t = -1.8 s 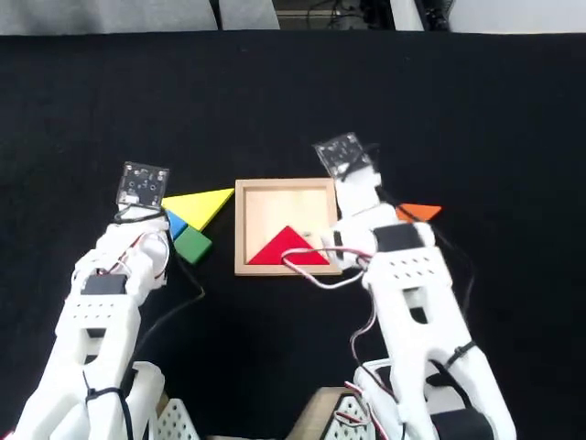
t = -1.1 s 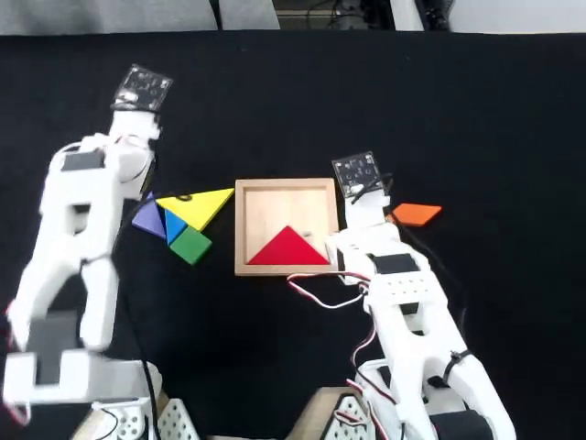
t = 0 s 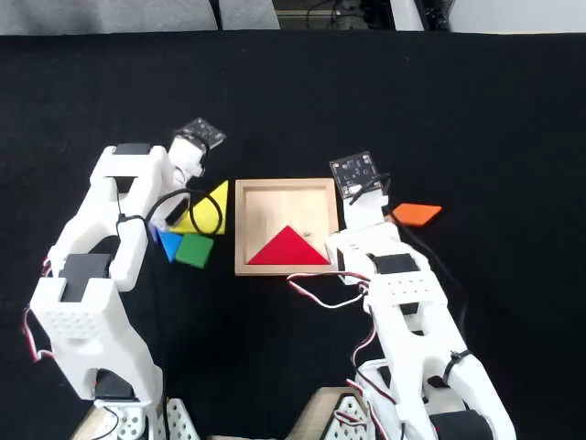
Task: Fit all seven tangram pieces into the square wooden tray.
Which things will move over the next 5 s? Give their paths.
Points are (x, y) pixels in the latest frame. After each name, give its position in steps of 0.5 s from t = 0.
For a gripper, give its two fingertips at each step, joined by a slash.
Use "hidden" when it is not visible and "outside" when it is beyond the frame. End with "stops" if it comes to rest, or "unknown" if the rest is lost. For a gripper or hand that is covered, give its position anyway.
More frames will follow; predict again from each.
large yellow triangle: (208, 215) (208, 216) (211, 217) (208, 216) (210, 216) (210, 216) (210, 215) (208, 215) (208, 214) (209, 206) (209, 198)
small blue triangle: (169, 243) (168, 255) stops
green square: (194, 250) (197, 254) (197, 254) (197, 254) (197, 254) (197, 254) (197, 254) (197, 254) (197, 254) (201, 259) (206, 264)
left gripper: (166, 218)/(175, 220) (163, 213)/(173, 216) (191, 213)/(225, 231) (180, 207)/(217, 225) (186, 207)/(226, 225) (189, 206)/(229, 223) (190, 205)/(230, 221) (184, 206)/(224, 225) (187, 204)/(228, 220) (189, 198)/(230, 209) (190, 191)/(232, 193)

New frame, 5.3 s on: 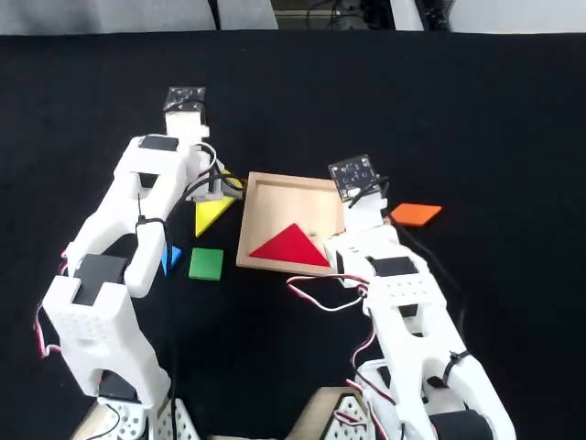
left gripper: (190, 188)/(233, 184) (190, 188)/(233, 184) (189, 192)/(233, 185) (187, 193)/(233, 185) (185, 195)/(232, 191) (184, 196)/(232, 197) (185, 193)/(229, 197) stops

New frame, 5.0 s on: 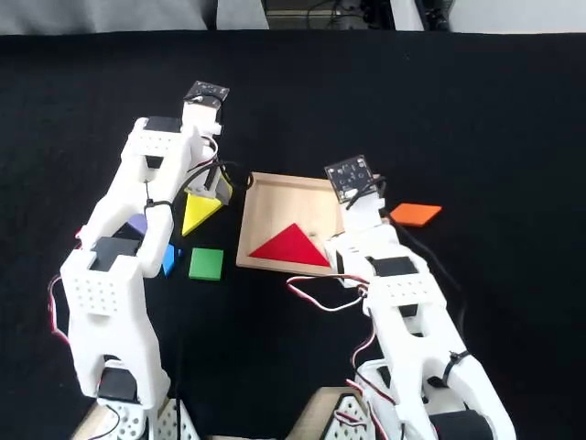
large yellow triangle: (199, 202) (195, 202) (197, 192) (198, 189) (199, 187) (202, 185) (203, 184) (203, 184) (204, 184) (202, 185) (192, 188)
left gripper: (186, 191)/(226, 198) (180, 198)/(224, 201) (184, 188)/(226, 189) (185, 186)/(225, 186) (187, 184)/(224, 184) (191, 169)/(227, 171) (188, 157)/(220, 159) (186, 171)/(220, 174) (195, 178)/(231, 181) (189, 177)/(229, 178) (185, 187)/(221, 188)

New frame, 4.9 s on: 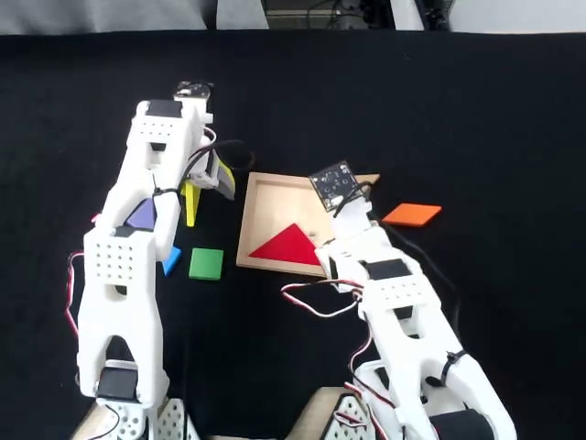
large yellow triangle: (193, 188) (187, 188) (216, 201) (246, 215) (255, 218) (253, 218) (258, 219) (266, 219) stops
left gripper: (185, 190)/(227, 191) (183, 178)/(198, 179) (213, 189)/(226, 190) (243, 199)/(255, 201) (253, 204)/(265, 206) (249, 204)/(260, 205) (256, 203)/(273, 204) (267, 202)/(291, 204) (219, 214)/(253, 214) (157, 229)/(201, 226) (131, 244)/(172, 236)
right gripper: (355, 233)/(346, 236) (355, 233)/(346, 236) (361, 232)/(352, 234) (366, 230)/(357, 232) stops

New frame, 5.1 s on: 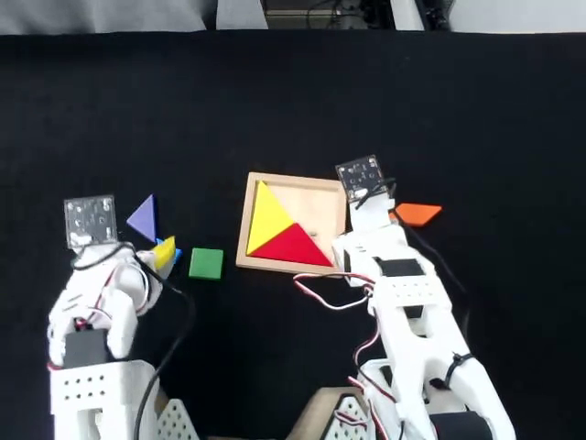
large yellow triangle: (267, 219) (267, 219) (267, 219) (267, 219) (267, 219) (266, 219) (259, 223) (251, 227) (249, 229) stops
square wooden tray: (294, 225) (294, 225) (294, 225) (294, 225) (293, 225) (293, 225) (286, 228) (280, 231) (278, 234) stops
large red triangle: (292, 248) (292, 248) (292, 248) (292, 248) (292, 248) (292, 248) (284, 252) (276, 255) (274, 258) stops
right gripper: (368, 229)/(359, 231) (368, 214)/(359, 216) (353, 206)/(344, 208) (333, 207)/(324, 210) (330, 207)/(320, 210) (326, 207)/(317, 210) (313, 215)/(304, 218) (300, 222)/(292, 227) (295, 217)/(287, 222) (307, 202)/(299, 206) (349, 202)/(341, 206)

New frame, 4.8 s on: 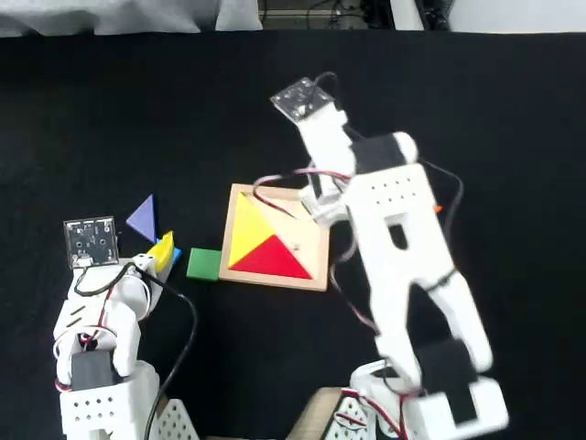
orange parallelogram: (411, 214) hidden hidden hidden (411, 214) (411, 214) (411, 214) hidden (412, 225) (405, 219) (381, 207)
right gripper: (331, 192)/(322, 197) (377, 216)/(368, 220) (395, 216)/(386, 219) (405, 210)/(396, 211) (409, 194)/(400, 194) (425, 187)/(415, 187) (408, 201)/(399, 203) (406, 221)/(397, 224) (429, 228)/(419, 228) (433, 219)/(424, 217) (407, 199)/(398, 199)

